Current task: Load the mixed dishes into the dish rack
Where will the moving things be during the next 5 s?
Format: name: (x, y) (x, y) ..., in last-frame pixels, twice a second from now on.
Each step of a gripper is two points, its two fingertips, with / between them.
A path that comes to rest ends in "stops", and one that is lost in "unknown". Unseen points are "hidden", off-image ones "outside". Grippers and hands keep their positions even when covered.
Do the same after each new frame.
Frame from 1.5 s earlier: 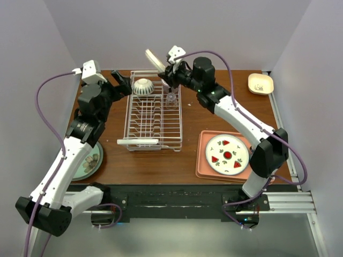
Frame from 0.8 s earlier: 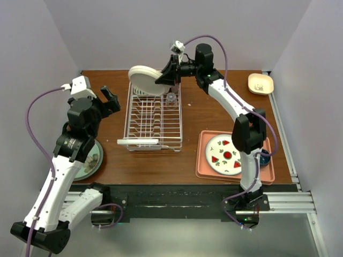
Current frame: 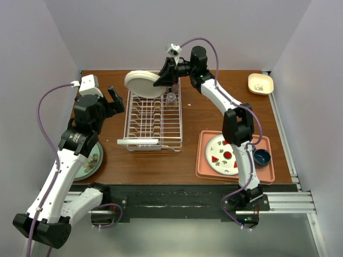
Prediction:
cream plate: (145, 84) (146, 86) (147, 87) (146, 88) (146, 89) (147, 89) stops
robot's right gripper: (153, 84)/(153, 82) (152, 85)/(152, 83) (152, 87)/(152, 85) (153, 88)/(152, 86) (154, 89)/(153, 86) (155, 90)/(154, 88) (155, 90)/(154, 88) stops

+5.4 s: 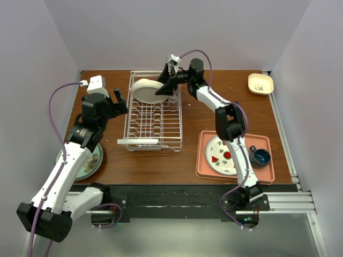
light green flower plate: (81, 159) (81, 159) (81, 159) (81, 159) (81, 159) (81, 159) (81, 158) (81, 157) (81, 154) (81, 150) (79, 145)
grey-green plate: (80, 160) (80, 160) (80, 160) (80, 160) (80, 160) (80, 160) (80, 159) (80, 158) (80, 155) (80, 152) (80, 148)
robot's left gripper: (104, 105)/(124, 101) (104, 105)/(124, 101) (104, 105)/(124, 101) (103, 105)/(123, 101) (103, 105)/(123, 101) (96, 110)/(116, 104) (91, 126)/(108, 114) (85, 149)/(98, 137) (82, 148)/(93, 136) (88, 134)/(90, 133) (97, 127)/(97, 127)
robot's right gripper: (155, 94)/(152, 86) (152, 94)/(150, 86) (149, 90)/(150, 80) (149, 89)/(150, 78) (152, 90)/(150, 77) (153, 83)/(155, 70) (168, 69)/(182, 63) (173, 80)/(188, 76) stops

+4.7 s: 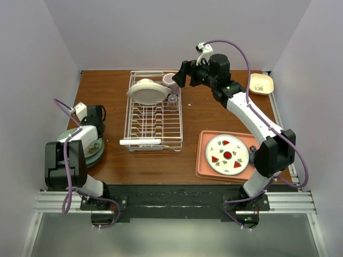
robot's left gripper: (94, 131)/(94, 131) (98, 127)/(98, 127) (100, 127)/(100, 127) (94, 132)/(99, 129) (84, 140)/(98, 128) (88, 134)/(91, 133) (89, 133)/(89, 133) (94, 133)/(94, 133) (96, 127)/(96, 127) (91, 135)/(98, 131) (93, 136)/(96, 135)
robot's right gripper: (173, 78)/(188, 74) (173, 78)/(188, 74) (173, 80)/(188, 76) (173, 80)/(188, 76) (170, 79)/(184, 76) (170, 77)/(183, 74) (168, 77)/(181, 74) (141, 99)/(152, 91) (130, 116)/(140, 108) (128, 116)/(138, 108) (128, 115)/(137, 107)

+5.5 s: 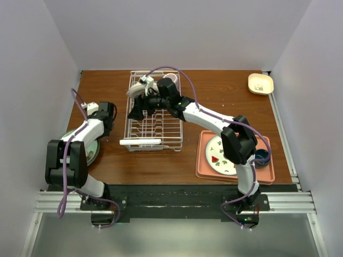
light green flower plate: (78, 147) (82, 142) (82, 142) (82, 141) (81, 139) (82, 136) (85, 130) (92, 123) (102, 115) (116, 110) (128, 108)
robot's left gripper: (94, 137)/(94, 137) (99, 130)/(99, 130) (96, 130)/(106, 127) (94, 133)/(104, 131) (92, 133)/(92, 133) (92, 128)/(92, 128) (91, 118)/(91, 118) (96, 110)/(97, 110) (106, 104)/(106, 104) (117, 107)/(117, 107) (128, 106)/(128, 106)
robot's right gripper: (128, 117)/(137, 109) (128, 117)/(137, 109) (128, 116)/(137, 109) (128, 116)/(137, 109) (128, 116)/(138, 108) (129, 116)/(138, 109) (130, 116)/(140, 108) (133, 114)/(141, 102) (139, 106)/(150, 94) (158, 97)/(165, 79) (161, 115)/(157, 92)

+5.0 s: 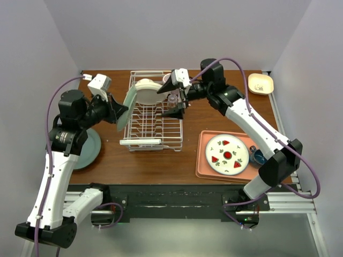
light green flower plate: (128, 108) (138, 107) (144, 107) (148, 109) (149, 111) (147, 111) (144, 108) (143, 101) (145, 99) (142, 91) (143, 95)
robot's left gripper: (127, 106)/(127, 106) (135, 107)/(135, 107) (141, 107)/(141, 107) (143, 110)/(143, 110) (145, 110)/(145, 110) (146, 107)/(146, 107) (125, 80)/(140, 89) (94, 83)/(116, 82) (86, 98)/(108, 93) (94, 102)/(114, 97) (99, 102)/(119, 99)
robot's right gripper: (161, 115)/(157, 93) (162, 112)/(155, 87) (151, 105)/(143, 82) (154, 114)/(147, 97) (155, 114)/(154, 112) (155, 112)/(153, 109) (147, 109)/(146, 106) (145, 98)/(145, 96) (145, 98)/(145, 97) (143, 88)/(143, 86) (144, 93)/(144, 91)

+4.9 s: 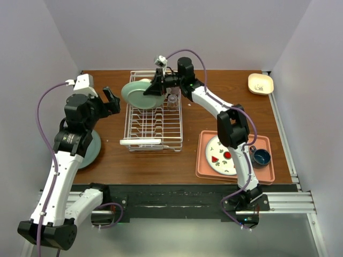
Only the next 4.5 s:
robot's left gripper: (99, 102)/(118, 98) (100, 103)/(120, 99) (101, 103)/(120, 100) (100, 103)/(120, 100) (100, 103)/(120, 100) (94, 106)/(114, 100) (91, 111)/(110, 103) (91, 114)/(109, 105) (95, 117)/(112, 107) (101, 117)/(117, 108)
robot's right gripper: (143, 93)/(143, 91) (144, 91)/(144, 89) (145, 93)/(145, 91) (146, 93)/(148, 85) (148, 85)/(152, 78) (150, 85)/(157, 78) (151, 76)/(159, 67) (154, 76)/(162, 67) (152, 77)/(159, 70) (154, 83)/(159, 79)

